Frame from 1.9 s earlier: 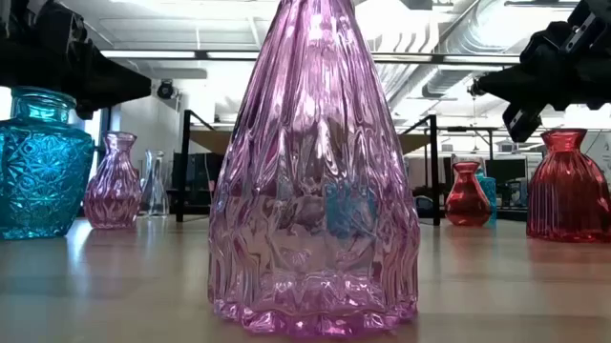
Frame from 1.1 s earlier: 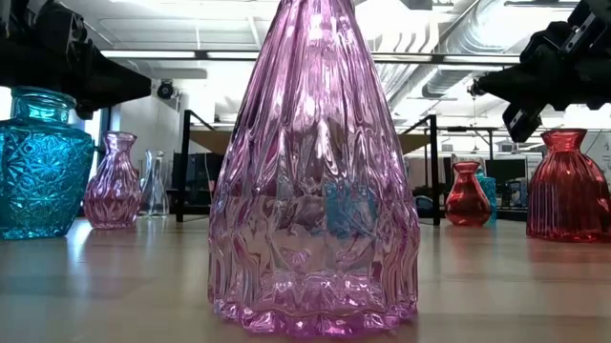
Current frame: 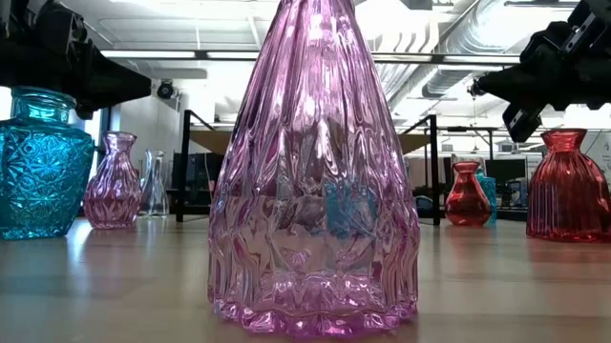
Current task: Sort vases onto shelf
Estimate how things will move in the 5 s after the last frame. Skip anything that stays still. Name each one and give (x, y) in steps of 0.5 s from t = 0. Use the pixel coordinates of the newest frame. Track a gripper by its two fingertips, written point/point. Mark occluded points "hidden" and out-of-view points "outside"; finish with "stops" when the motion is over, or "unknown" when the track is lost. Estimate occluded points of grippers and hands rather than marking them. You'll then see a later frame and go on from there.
small pink glass vase: (115, 182) (115, 182) (115, 182) (115, 182) (115, 182) (115, 182) (115, 182) (115, 182) (115, 182) (118, 182) (127, 153)
robot's left gripper: (152, 89)/(151, 82) (152, 89)/(151, 83) (152, 90)/(151, 83) (152, 54)/(152, 46) (154, 36)/(154, 30) (109, 92)/(109, 88) (125, 116)/(126, 112) (126, 131)/(126, 129) (128, 138)/(127, 136) (127, 144)/(127, 144) (124, 141)/(124, 141)

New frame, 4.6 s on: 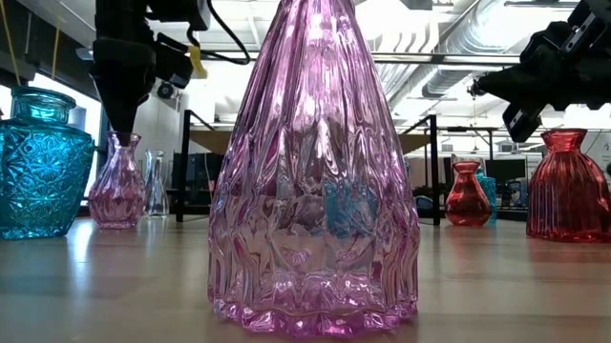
small pink glass vase: (118, 182) (129, 146) (139, 109) (155, 76) (191, 65) (220, 83) (230, 101) (229, 111) (230, 113) stops
robot's left gripper: (127, 144)/(127, 143) (121, 136)/(121, 136) (121, 94)/(121, 94) (148, 41)/(148, 41) (182, 38)/(182, 38) (211, 58)/(211, 58) (225, 79)/(225, 79) (224, 89)/(224, 89) (224, 91)/(224, 91) (224, 93)/(224, 93) (225, 97)/(226, 97)

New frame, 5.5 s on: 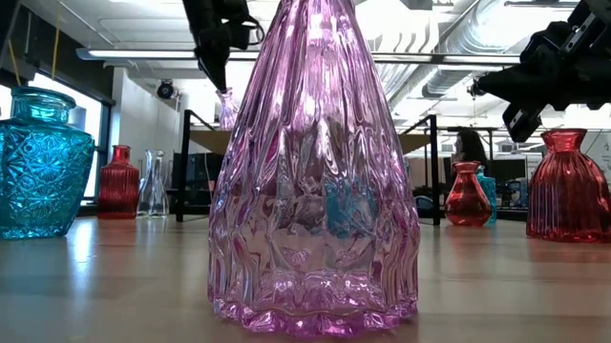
robot's left gripper: (224, 92)/(224, 92) (221, 92)/(221, 92) (221, 92)/(221, 92) (221, 92)/(221, 91) (223, 92)/(223, 91) (223, 92)/(223, 91) (224, 93)/(224, 91) (228, 93)/(228, 92) (233, 92)/(233, 91) (233, 90)/(233, 89) (234, 69)/(235, 67)

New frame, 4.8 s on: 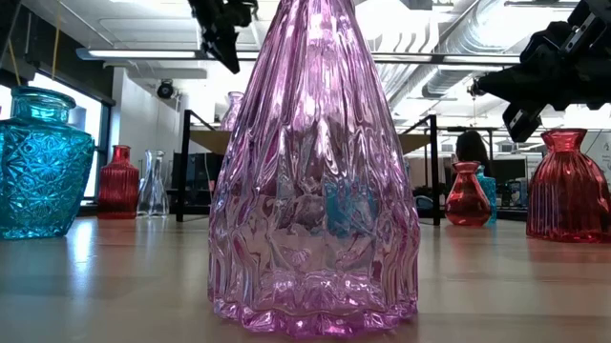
robot's left gripper: (237, 72)/(238, 71) (237, 64)/(238, 62) (248, 51)/(248, 49) (238, 40)/(237, 38) (228, 7)/(226, 2) outside outside (255, 14)/(255, 10) stops
robot's right gripper: (479, 85)/(479, 85) (479, 85)/(479, 85) (479, 85)/(479, 85) (479, 85)/(479, 85) (479, 85)/(479, 85) (479, 85)/(479, 85) (470, 91)/(470, 91) (468, 92)/(468, 92) (468, 79)/(468, 79) (473, 46)/(468, 61) (477, 28)/(477, 47)

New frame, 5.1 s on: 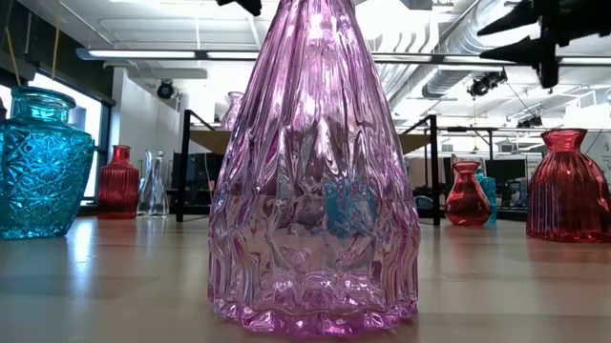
small red glass vase: (468, 194) (468, 194) (468, 194) (468, 194) (467, 194) (467, 194) (470, 174) (457, 119) (430, 86) (407, 95) (384, 103)
robot's right gripper: (476, 38)/(478, 55) (481, 93)/(493, 102) (469, 133)/(484, 139) (464, 156)/(478, 160) (467, 169)/(478, 172) (468, 170)/(469, 170) (465, 147)/(465, 147) (461, 92)/(461, 92) (433, 46)/(433, 46) (385, 53)/(385, 53) (387, 83)/(387, 83)

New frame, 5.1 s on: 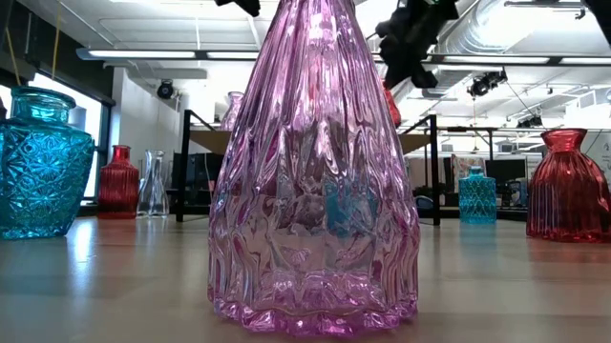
robot's right gripper: (386, 87)/(386, 87) (382, 99)/(382, 99) (383, 104)/(383, 104) (383, 104)/(383, 104) (383, 104)/(383, 104) (383, 103)/(383, 103) (380, 103)/(380, 103) (378, 102)/(378, 102) (381, 103)/(381, 104) (380, 103)/(386, 109) (382, 84)/(388, 90)

